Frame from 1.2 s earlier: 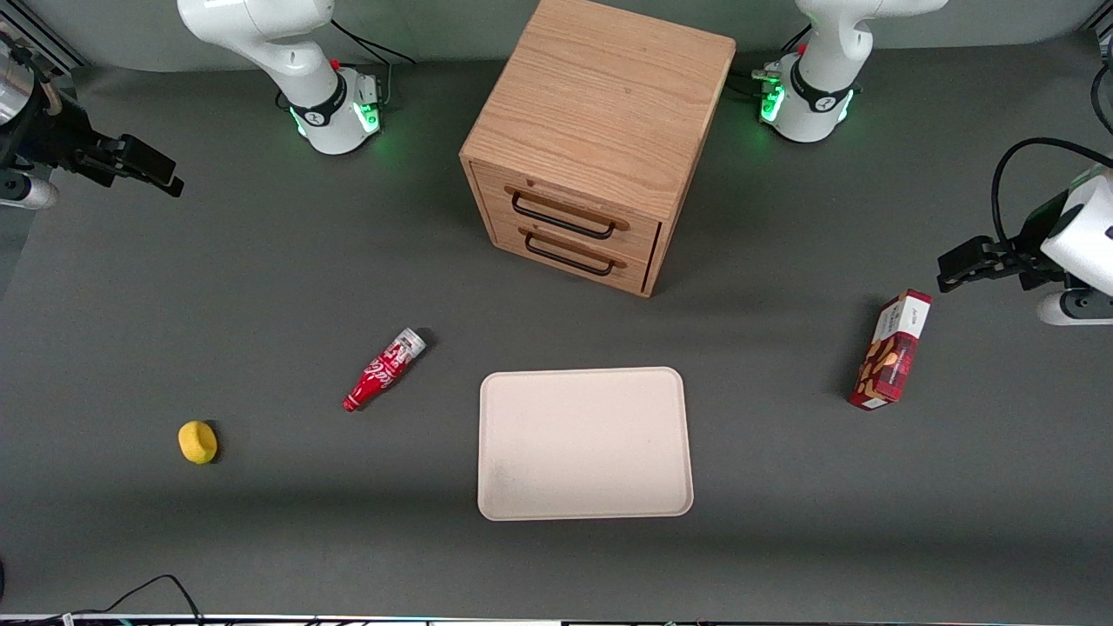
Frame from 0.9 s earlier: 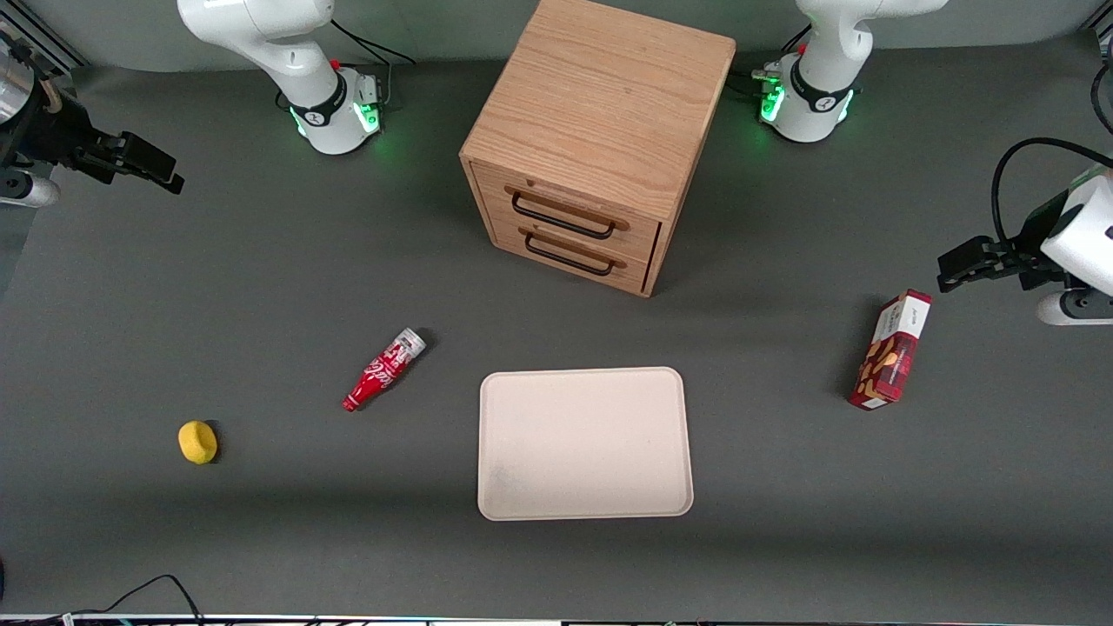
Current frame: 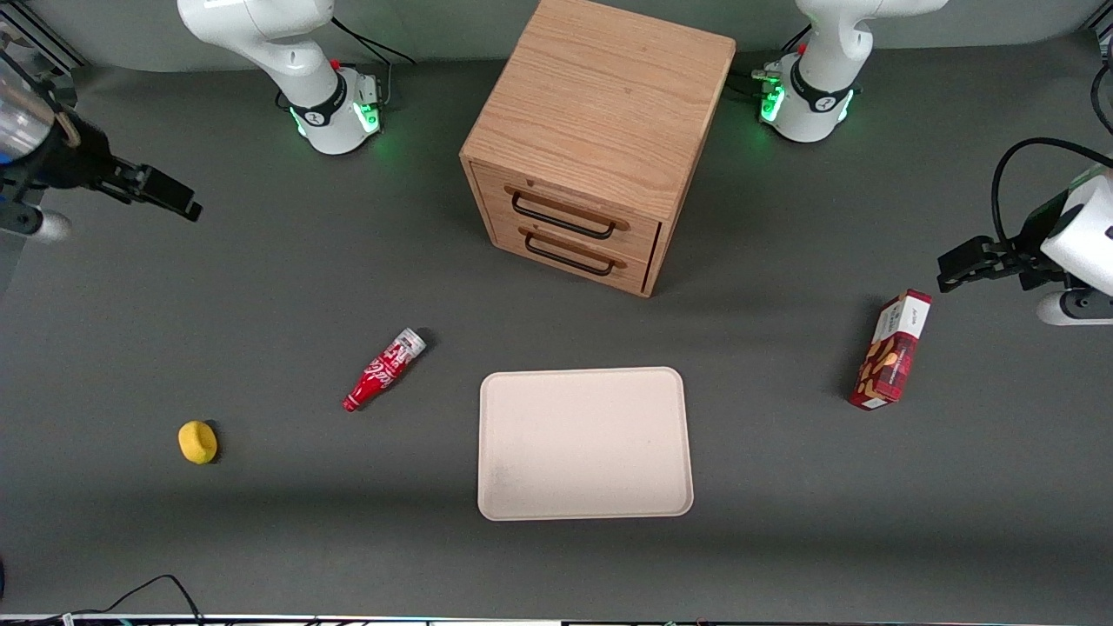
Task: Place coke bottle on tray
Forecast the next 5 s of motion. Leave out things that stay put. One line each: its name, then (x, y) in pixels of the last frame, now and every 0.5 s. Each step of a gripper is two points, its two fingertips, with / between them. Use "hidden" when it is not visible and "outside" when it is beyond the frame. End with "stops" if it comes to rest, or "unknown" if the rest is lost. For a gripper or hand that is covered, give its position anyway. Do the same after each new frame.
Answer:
red coke bottle: (386, 367) (386, 367) (386, 367) (386, 367) (386, 367) (383, 368) (395, 370) (428, 372) (462, 374) (481, 405) (490, 421)
gripper: (138, 200)/(198, 216) (268, 280)/(311, 315) (351, 324)/(384, 361) (372, 342)/(399, 377) (377, 349)/(402, 382) (385, 359)/(400, 378) (365, 350)/(383, 372) (398, 324)/(428, 335) (450, 363)/(480, 365) (474, 405)/(502, 407) (485, 421)/(512, 421)

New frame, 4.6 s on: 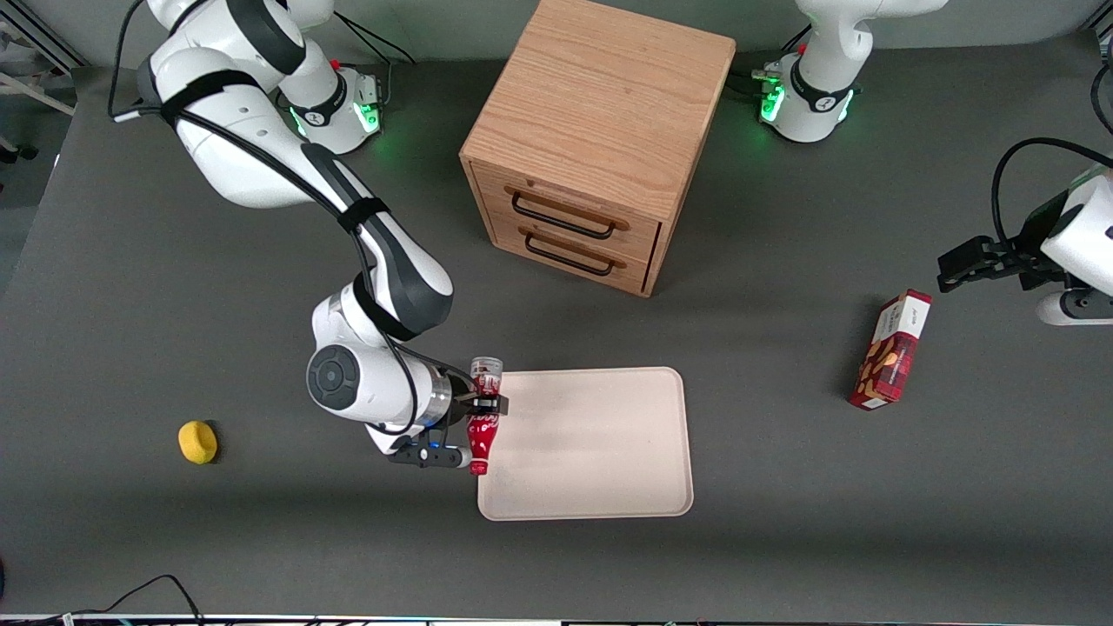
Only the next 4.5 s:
red coke bottle: (485, 412) (491, 423) (497, 431) (500, 431) (505, 432) stops
gripper: (478, 409)/(505, 410) (485, 425)/(511, 425) (492, 430)/(517, 430) (492, 430)/(518, 430) (477, 433)/(520, 431) (476, 433)/(520, 431) (477, 436)/(523, 433) (431, 403)/(484, 398) (278, 279)/(346, 279) (198, 191)/(264, 202)

